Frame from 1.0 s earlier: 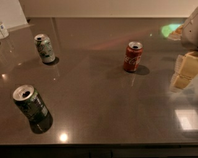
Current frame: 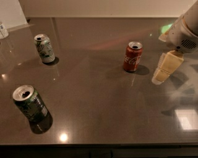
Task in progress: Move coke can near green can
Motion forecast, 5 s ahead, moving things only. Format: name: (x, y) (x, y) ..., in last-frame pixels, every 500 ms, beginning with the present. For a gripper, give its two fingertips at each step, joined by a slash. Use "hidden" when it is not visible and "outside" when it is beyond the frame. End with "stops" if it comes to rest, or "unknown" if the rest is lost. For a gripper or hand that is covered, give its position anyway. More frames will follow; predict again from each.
red Coca-Cola can: (133, 57) (133, 57) (133, 57) (133, 57) (133, 57) (133, 57) (131, 58) (123, 59) (109, 62) (91, 71) (77, 78)
robot gripper with yellow fingers: (156, 82)/(160, 38) (146, 74)/(156, 35) (140, 66)/(155, 34) (134, 62)/(150, 35) (130, 60)/(143, 39) (127, 58)/(135, 44) (125, 56)/(130, 47) (118, 57)/(122, 47) (105, 61)/(108, 48) (87, 71)/(88, 55) (71, 80)/(71, 63)

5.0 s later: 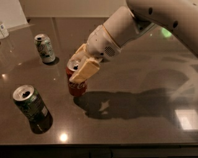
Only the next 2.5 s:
red Coca-Cola can: (77, 78) (69, 84) (63, 89) (60, 92) (60, 94) (60, 96)
robot gripper with yellow fingers: (71, 80)/(71, 63) (64, 86)/(62, 69) (57, 91)/(55, 73) (54, 96)/(52, 77) (54, 99)/(51, 79) (54, 101)/(51, 81)

